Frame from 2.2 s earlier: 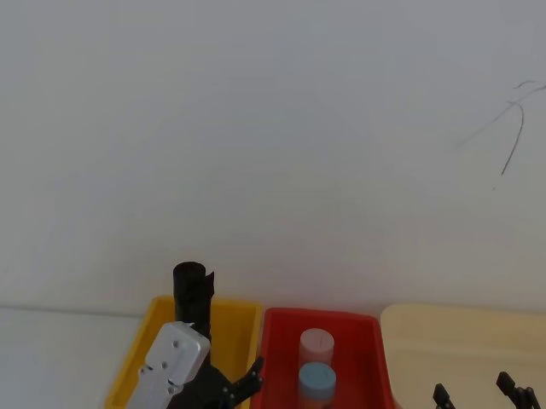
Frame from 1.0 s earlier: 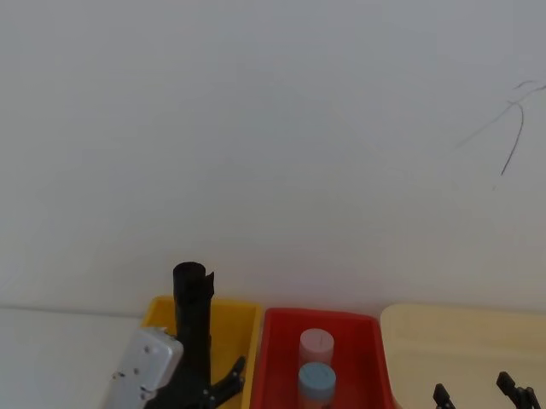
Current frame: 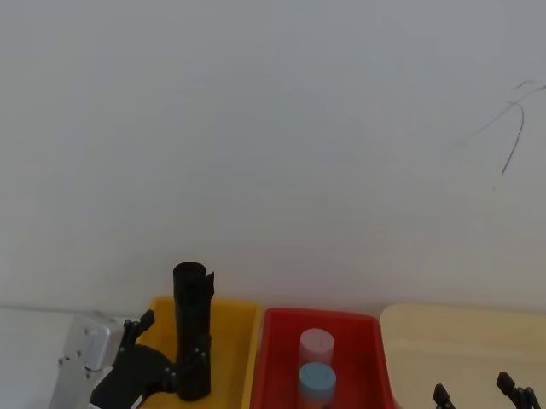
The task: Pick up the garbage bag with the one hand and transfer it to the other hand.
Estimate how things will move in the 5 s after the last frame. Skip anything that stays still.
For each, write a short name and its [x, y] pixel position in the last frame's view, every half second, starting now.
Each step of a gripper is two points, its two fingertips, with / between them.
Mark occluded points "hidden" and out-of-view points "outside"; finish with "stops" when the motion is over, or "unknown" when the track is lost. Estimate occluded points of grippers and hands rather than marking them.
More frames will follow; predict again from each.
black garbage bag roll: [193, 345] [193, 345] [193, 345] [193, 345] [193, 345] [195, 342] [198, 339] [200, 336] [229, 293] [268, 270] [314, 261]
left gripper: [151, 313]/[207, 337] [150, 309]/[204, 334] [155, 306]/[206, 329] [165, 303]/[213, 322] [177, 305]/[224, 321] [181, 303]/[221, 320] [185, 302]/[218, 320] [189, 300]/[215, 319] [217, 261]/[244, 279] [254, 238]/[279, 260] [297, 226]/[319, 256]
right gripper: [438, 387]/[502, 375] [438, 387]/[502, 375] [438, 387]/[502, 375] [438, 387]/[502, 375] [438, 387]/[502, 375] [438, 387]/[502, 375] [438, 387]/[502, 375] [438, 387]/[502, 375] [438, 387]/[502, 375] [431, 391]/[495, 375] [419, 397]/[483, 375]

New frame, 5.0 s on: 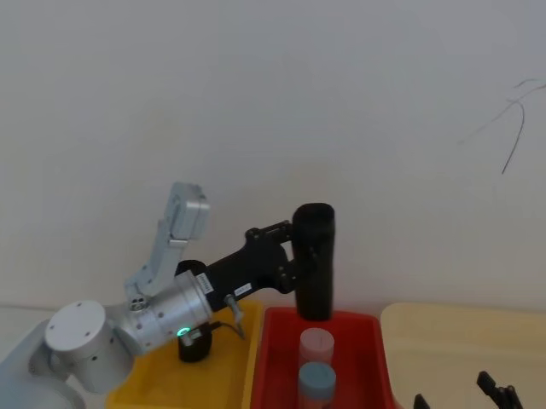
black garbage bag roll: [314, 261] [366, 269] [384, 281] [403, 292] [415, 300] [416, 302] [416, 303] [416, 303] [417, 303] [419, 302] [425, 300]
left gripper: [297, 226]/[319, 256] [352, 229]/[369, 262] [370, 239]/[386, 272] [388, 249]/[403, 281] [399, 256]/[414, 287] [401, 258]/[416, 289] stops
right gripper: [419, 397]/[483, 375] [396, 406]/[459, 378] [399, 395]/[463, 370] [402, 383]/[466, 361] [400, 377]/[463, 355] [390, 375]/[453, 349] [388, 364]/[450, 339] [390, 352]/[452, 328] [393, 342]/[453, 320] [398, 335]/[447, 320] [407, 327]/[446, 319]

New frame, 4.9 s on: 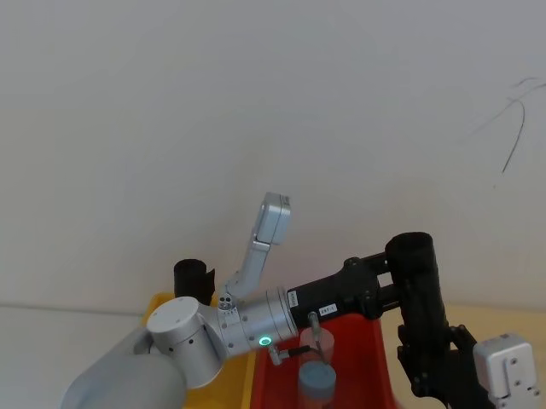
black garbage bag roll: [421, 302] [442, 292] [463, 283] [499, 335] [517, 370] hidden hidden hidden [539, 398] stops
left gripper: [402, 257]/[416, 290] [406, 254]/[426, 288] [410, 251]/[436, 285] [410, 251]/[436, 285] [399, 249]/[426, 284] [372, 242]/[402, 279] [326, 240]/[362, 275] [274, 241]/[316, 275] [243, 243]/[287, 275] [234, 245]/[278, 276] [231, 245]/[276, 276]
right gripper: [403, 329]/[442, 320] [422, 320]/[462, 314] [441, 310]/[482, 308] [476, 302]/[534, 303] [484, 304]/[542, 306] [471, 312]/[533, 314] [441, 330]/[503, 324] [402, 356]/[460, 341] [355, 382]/[410, 357] [318, 390]/[372, 366] [303, 394]/[355, 369]

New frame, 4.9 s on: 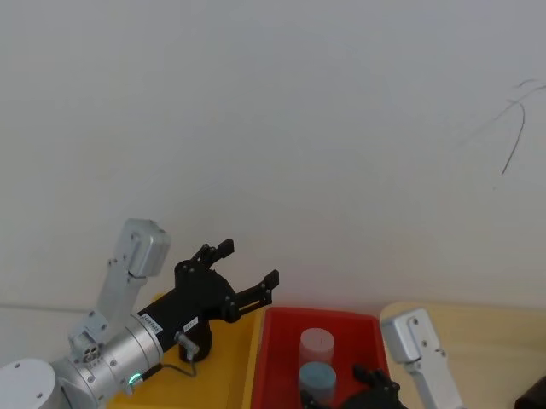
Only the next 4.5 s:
toothpick jar with blue lid: [317, 393] [317, 393] [317, 393] [317, 393] [337, 370] [357, 347] [378, 325] [426, 310] [427, 347] [433, 343]
right gripper: [305, 393]/[357, 369] [297, 397]/[348, 371] [296, 392]/[346, 368] [298, 388]/[346, 368] [319, 362]/[363, 347] [340, 337]/[380, 326] [362, 312]/[398, 304] [416, 286]/[457, 283] [446, 285]/[503, 286] [446, 283]/[503, 284]

